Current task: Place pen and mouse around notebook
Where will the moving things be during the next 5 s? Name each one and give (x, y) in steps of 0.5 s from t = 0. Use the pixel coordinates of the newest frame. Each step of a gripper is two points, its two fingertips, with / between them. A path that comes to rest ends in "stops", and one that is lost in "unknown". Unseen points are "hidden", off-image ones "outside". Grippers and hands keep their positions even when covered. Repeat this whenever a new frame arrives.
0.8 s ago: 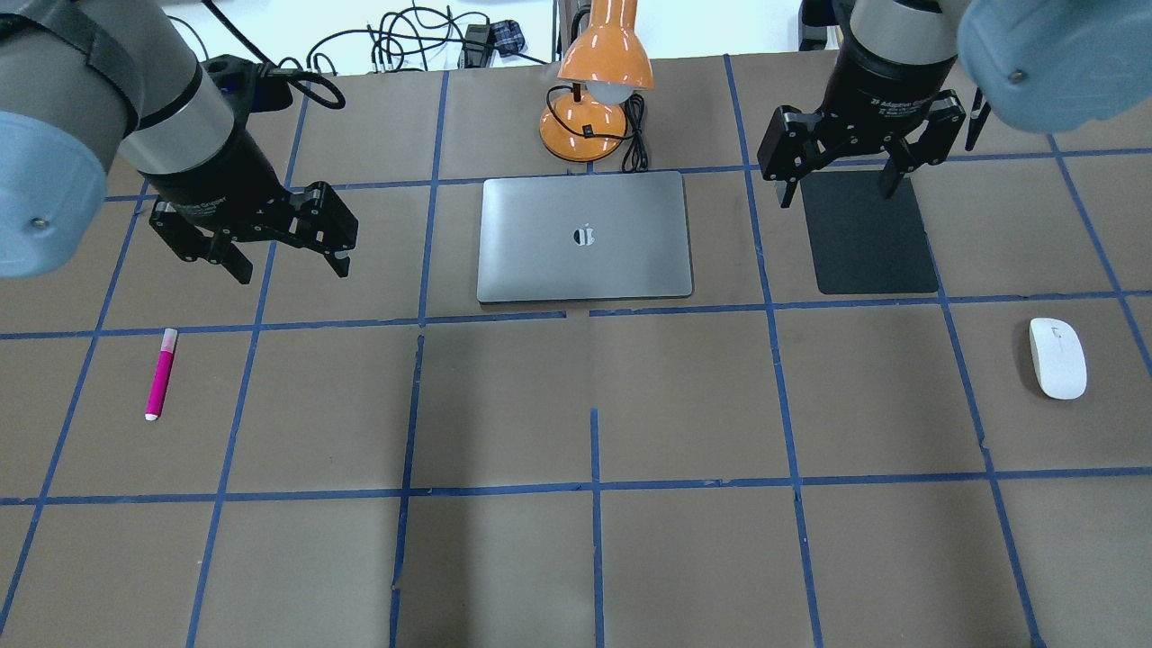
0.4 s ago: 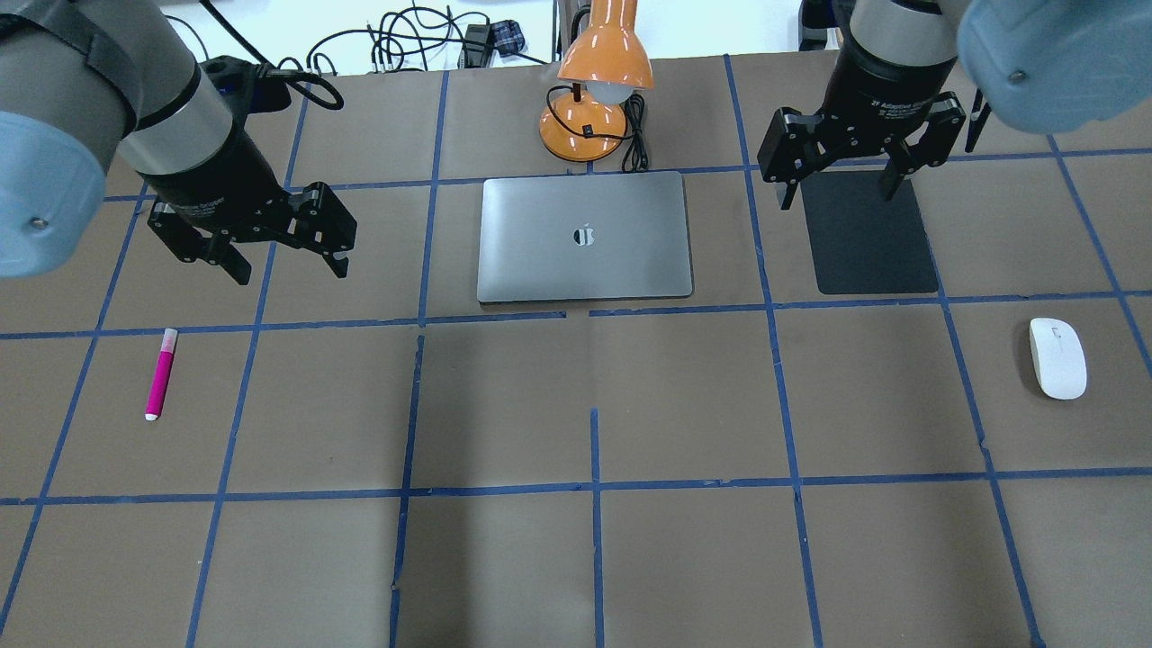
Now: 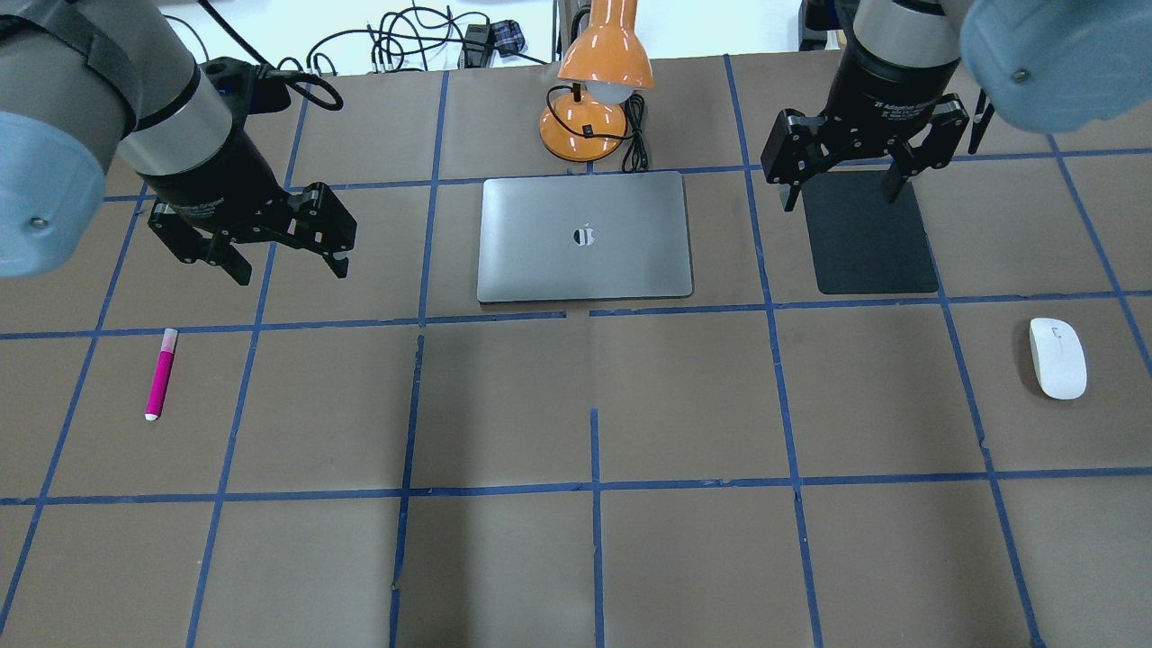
pink pen: (160, 374) (160, 374) (160, 374) (160, 374) (160, 374) (160, 374) (160, 374) (160, 374) (158, 374) (155, 364) (155, 336)
white computer mouse: (1057, 358) (1057, 358) (1057, 358) (1057, 358) (1057, 358) (1057, 358) (1061, 358) (1070, 342) (1031, 279) (945, 216) (886, 222)
robot's left gripper: (254, 278)/(342, 272) (251, 279)/(340, 272) (186, 281)/(273, 268) (97, 309)/(172, 298) (103, 346)/(167, 342) (117, 360)/(178, 355) (124, 360)/(180, 355) (137, 363)/(183, 359) (147, 364)/(177, 361) (151, 361)/(162, 360) (138, 329)/(150, 327)
robot's right gripper: (790, 205)/(883, 198) (931, 250)/(1017, 255) (1021, 291)/(1097, 289) (1034, 324)/(1108, 320) (1035, 352)/(1106, 351) (1028, 362)/(1099, 362) (1028, 363)/(1093, 363) (1041, 357)/(1088, 357) (1018, 278)/(1068, 274) (888, 206)/(932, 203) (849, 225)/(890, 222)

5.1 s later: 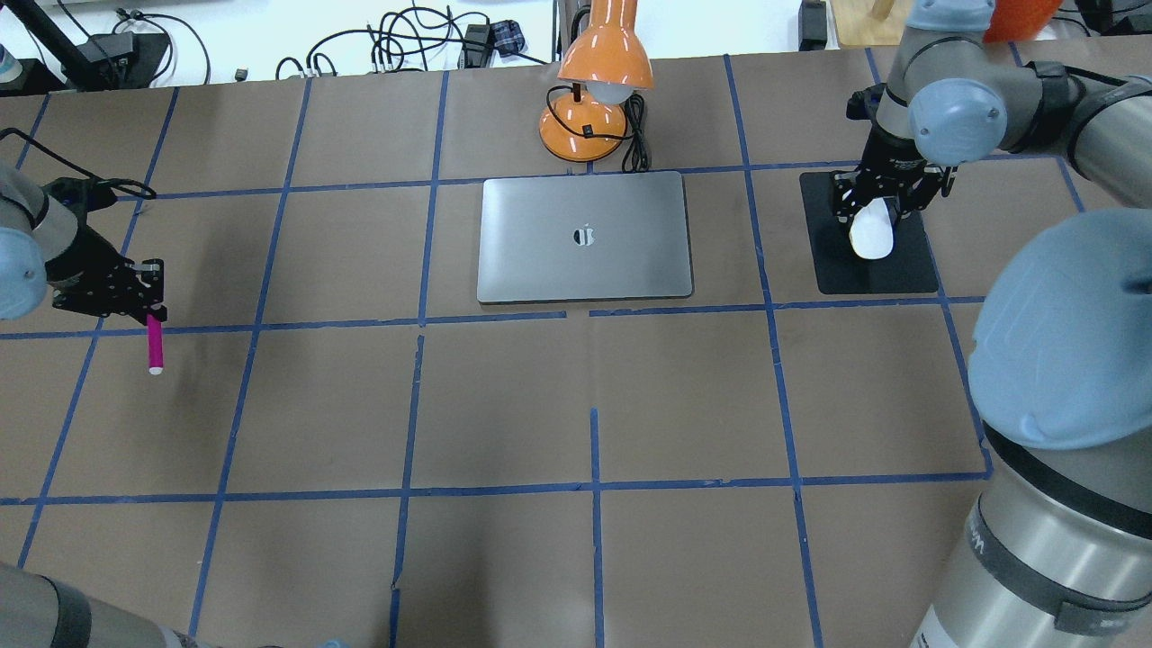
pink pen: (155, 329) (269, 301) (415, 300) (513, 330) (557, 351) (576, 354) (587, 358) stops
robot's left gripper: (151, 320)/(163, 317) (257, 293)/(268, 287) (400, 300)/(409, 291) (495, 334)/(501, 324) (542, 357)/(546, 347) (559, 361)/(561, 350) (571, 364)/(573, 354) (571, 371)/(574, 356) (539, 363)/(567, 314) (465, 306)/(520, 269) (384, 250)/(457, 240)
robot's right gripper: (846, 229)/(887, 227) (840, 223)/(902, 220) (850, 180)/(919, 175) (781, 165)/(866, 155) (780, 182)/(874, 172) (795, 187)/(887, 181) (800, 183)/(893, 176) (805, 186)/(898, 178) (804, 186)/(897, 177) (797, 185)/(888, 177) (793, 185)/(884, 178)

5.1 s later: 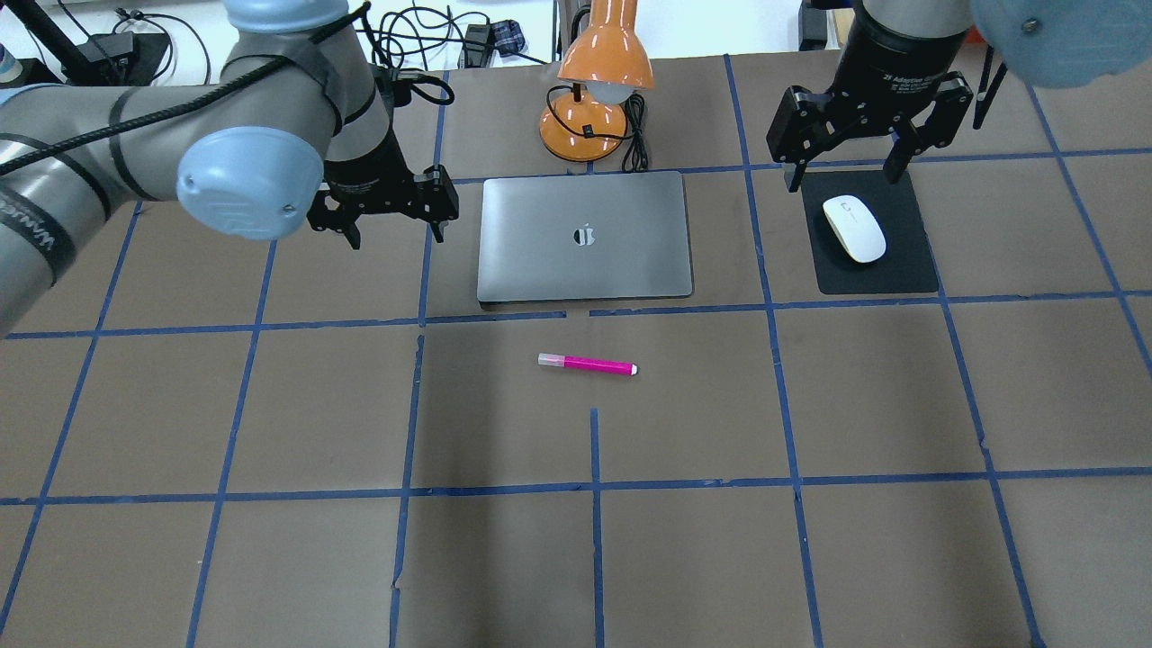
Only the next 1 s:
robot's left gripper: (361, 245)/(437, 238) (268, 250)/(349, 251) (257, 273)/(341, 274)

